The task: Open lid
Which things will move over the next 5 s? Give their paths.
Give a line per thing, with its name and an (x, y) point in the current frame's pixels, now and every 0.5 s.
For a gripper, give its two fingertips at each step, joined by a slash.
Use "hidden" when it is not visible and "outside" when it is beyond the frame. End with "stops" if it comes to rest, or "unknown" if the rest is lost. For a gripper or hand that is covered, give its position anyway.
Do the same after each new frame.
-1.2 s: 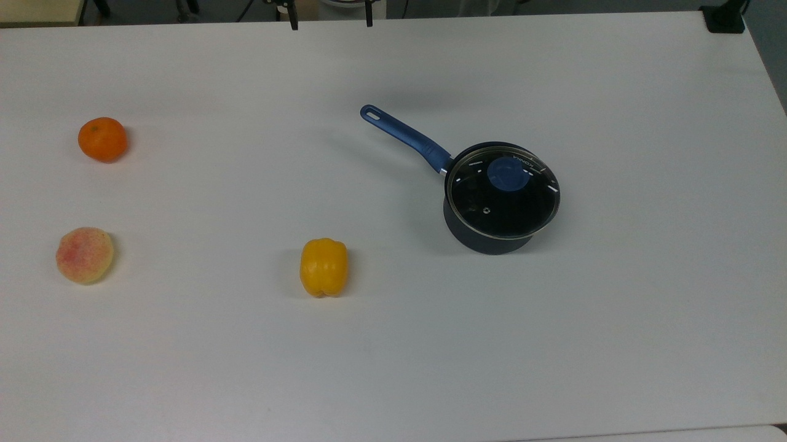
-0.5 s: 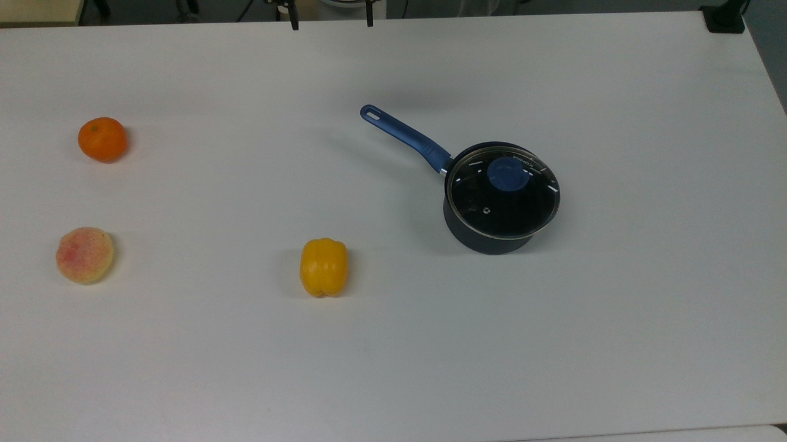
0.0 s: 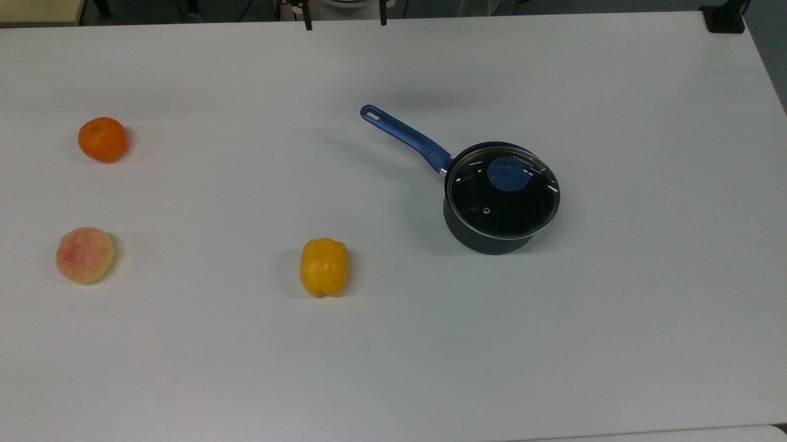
glass lid with blue knob: (503, 193) (503, 193) (503, 193) (503, 193) (503, 193) (502, 193) (502, 194) (496, 181) (435, 118) (360, 54) (286, 33)
gripper: (310, 25)/(378, 21) (375, 53)/(442, 46) (439, 117)/(503, 107) (467, 165)/(525, 152) (479, 180)/(533, 166) (481, 184)/(532, 169) (490, 185)/(523, 176) (485, 176)/(519, 167) (434, 114)/(472, 108) (330, 31)/(368, 20) (255, 12)/(290, 1)

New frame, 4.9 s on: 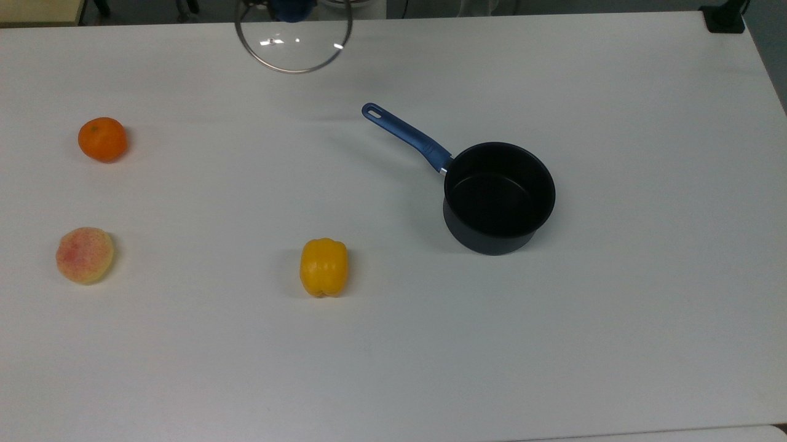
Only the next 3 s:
glass lid with blue knob: (294, 21) (263, 70) (259, 109) (260, 119) stops
gripper: (274, 14)/(311, 3) (243, 60)/(276, 52) (240, 100)/(272, 95) (241, 109)/(274, 104) (221, 87)/(274, 84) (242, 18)/(305, 26) (301, 0)/(368, 5)

